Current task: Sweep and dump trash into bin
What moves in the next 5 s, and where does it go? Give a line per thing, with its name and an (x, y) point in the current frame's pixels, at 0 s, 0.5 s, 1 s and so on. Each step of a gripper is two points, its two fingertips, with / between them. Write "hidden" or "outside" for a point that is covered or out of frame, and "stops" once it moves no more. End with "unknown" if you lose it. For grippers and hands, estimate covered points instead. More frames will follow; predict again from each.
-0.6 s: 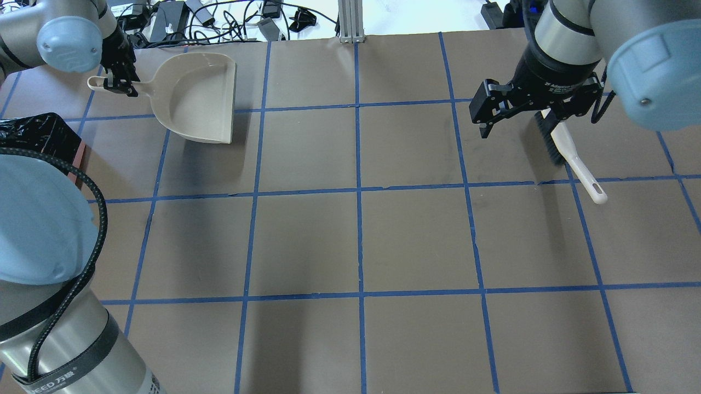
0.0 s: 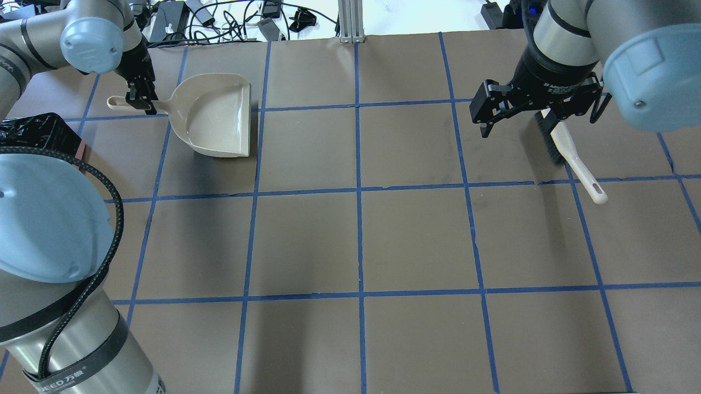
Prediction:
beige dustpan: (204, 113) (212, 124) (219, 134) (223, 141) stops
robot's left gripper: (151, 114)/(153, 104) (167, 122)/(170, 113) (173, 134)/(176, 124) (171, 137)/(174, 126) (167, 139)/(175, 114) (148, 122)/(160, 92) (119, 98)/(140, 66) (96, 70)/(132, 43) (102, 68)/(150, 49) (129, 79)/(183, 72) (158, 101)/(212, 98)

